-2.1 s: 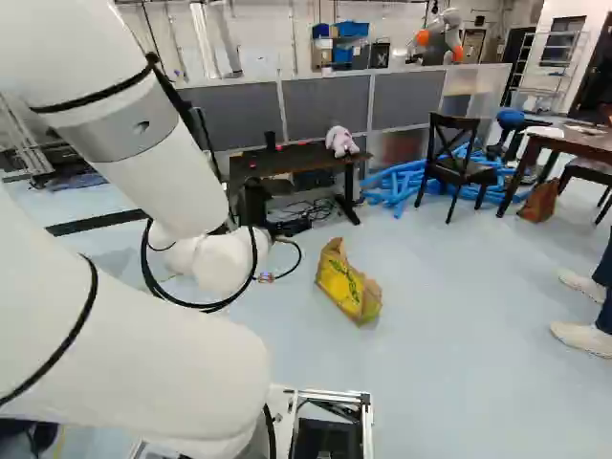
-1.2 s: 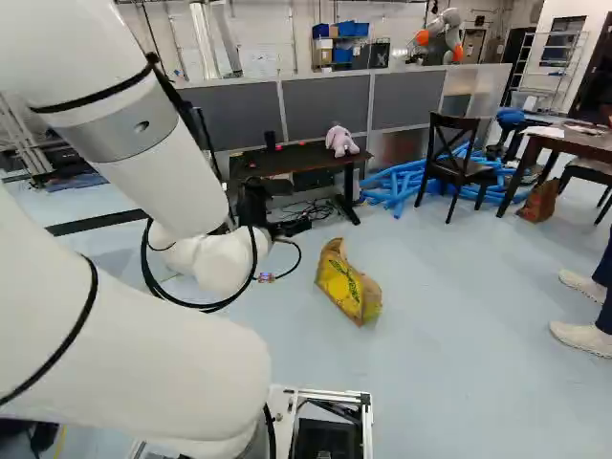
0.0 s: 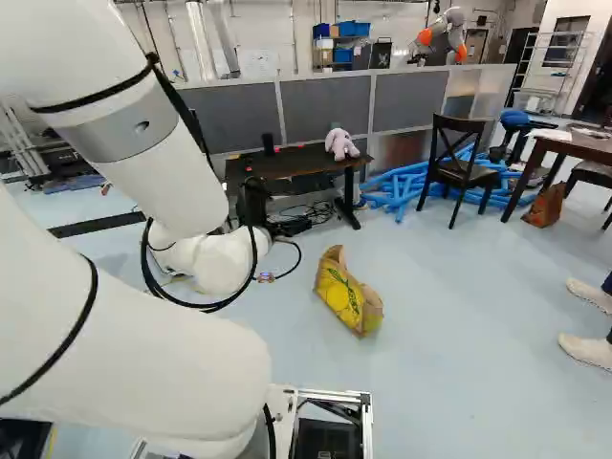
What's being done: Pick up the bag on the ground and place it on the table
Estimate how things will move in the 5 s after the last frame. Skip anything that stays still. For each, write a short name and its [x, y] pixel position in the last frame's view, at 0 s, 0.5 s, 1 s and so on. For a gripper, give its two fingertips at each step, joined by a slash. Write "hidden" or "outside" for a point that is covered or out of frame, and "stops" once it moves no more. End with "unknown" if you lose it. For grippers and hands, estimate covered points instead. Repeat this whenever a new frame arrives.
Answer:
yellow and tan tote bag: [348, 294] [337, 301] [321, 308] [306, 317] [302, 325] [298, 333] [295, 338] stops
black two-finger gripper: [218, 273]/[265, 262] [218, 273]/[265, 262] [218, 273]/[265, 262] [219, 272]/[265, 261] [223, 266]/[269, 255] [227, 259]/[272, 248] [234, 252]/[276, 241] [243, 248]/[283, 239] [250, 251]/[291, 243] [256, 261]/[296, 253] [260, 273]/[298, 264]

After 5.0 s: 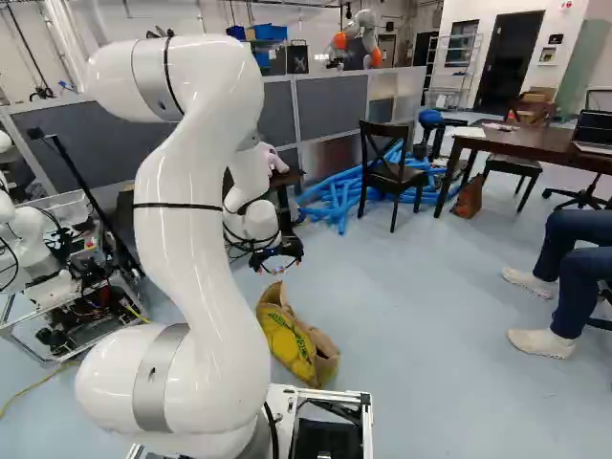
black two-finger gripper: [260, 273]/[298, 264] [262, 282]/[298, 273] [261, 286]/[296, 273] [259, 290]/[294, 277] [257, 294]/[292, 280] [257, 304]/[291, 290] [259, 312]/[293, 298] [262, 317]/[298, 305] [268, 321]/[303, 311] [272, 326]/[305, 316] [275, 329]/[305, 320]

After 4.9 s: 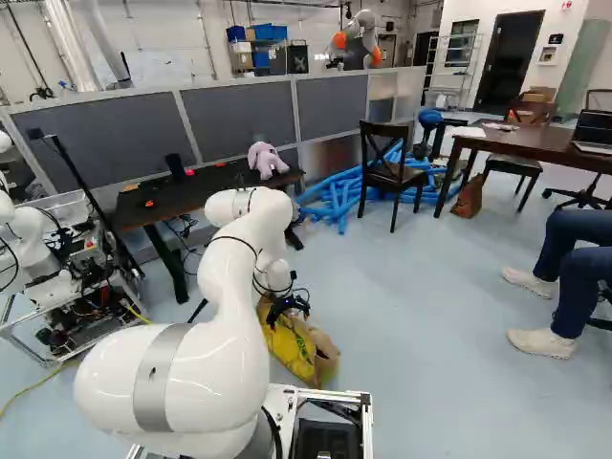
yellow and tan tote bag: [295, 338] [296, 340] [297, 342] [296, 341] [296, 339] [294, 336] [291, 334] [288, 332] [283, 330] [278, 329] [276, 327]
black two-finger gripper: [274, 329]/[306, 319] [280, 329]/[300, 323] [286, 329]/[295, 326] [288, 327]/[292, 325] [287, 323]/[291, 321] [285, 319]/[289, 317] [280, 316]/[285, 314] [276, 313]/[281, 311] [271, 313]/[275, 311] [266, 313]/[271, 311] [263, 310]/[268, 308]

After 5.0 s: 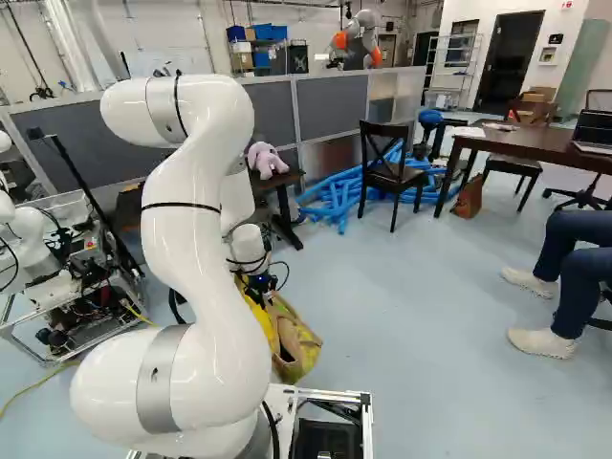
yellow and tan tote bag: [276, 327] [278, 325] [284, 321] [292, 311] [297, 297] [298, 284] [297, 276] [293, 269] [285, 262] [276, 252] [267, 243]
black two-finger gripper: [263, 310]/[268, 308] [265, 306]/[270, 304] [270, 300]/[274, 298] [278, 291]/[282, 290] [282, 279]/[287, 277] [285, 266]/[290, 264] [285, 255]/[291, 253] [283, 247]/[289, 245] [280, 238]/[286, 236] [274, 226]/[280, 224] [266, 216]/[272, 214]

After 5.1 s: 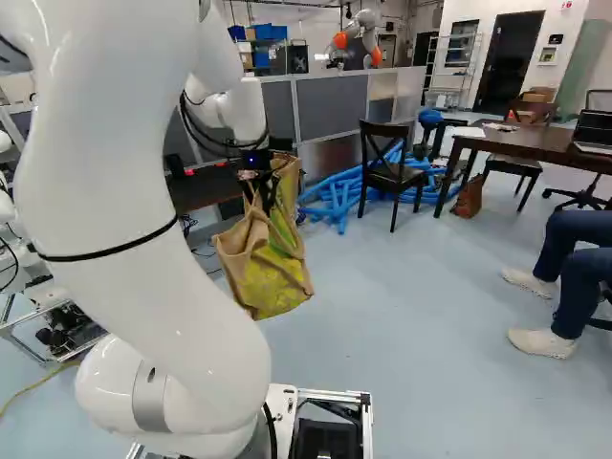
yellow and tan tote bag: [265, 241] [261, 232] [255, 226] stops
black two-finger gripper: [265, 214]/[271, 212] [262, 206]/[268, 204] [259, 198]/[265, 196] stops

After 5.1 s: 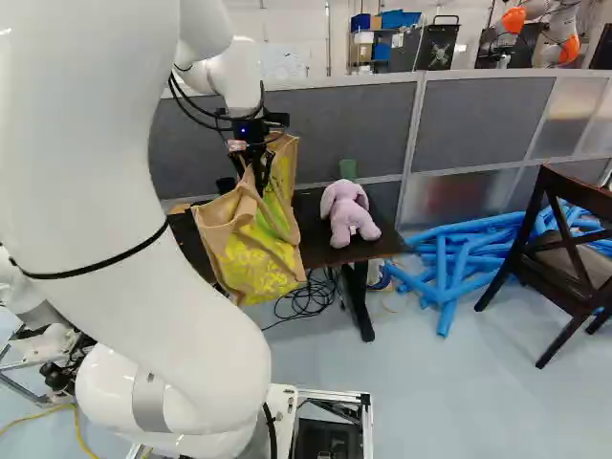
yellow and tan tote bag: [254, 226] [254, 225] [257, 219] [262, 211] [266, 207] [268, 208] [269, 213] [271, 218] stops
black two-finger gripper: [259, 198]/[265, 196] [260, 197]/[265, 195] [262, 193]/[267, 191] [266, 186]/[271, 184] [270, 181]/[275, 179] [272, 182]/[277, 180] [271, 188]/[276, 186] [260, 189]/[280, 188] [247, 186]/[289, 186] [243, 183]/[291, 181] [240, 177]/[288, 174]

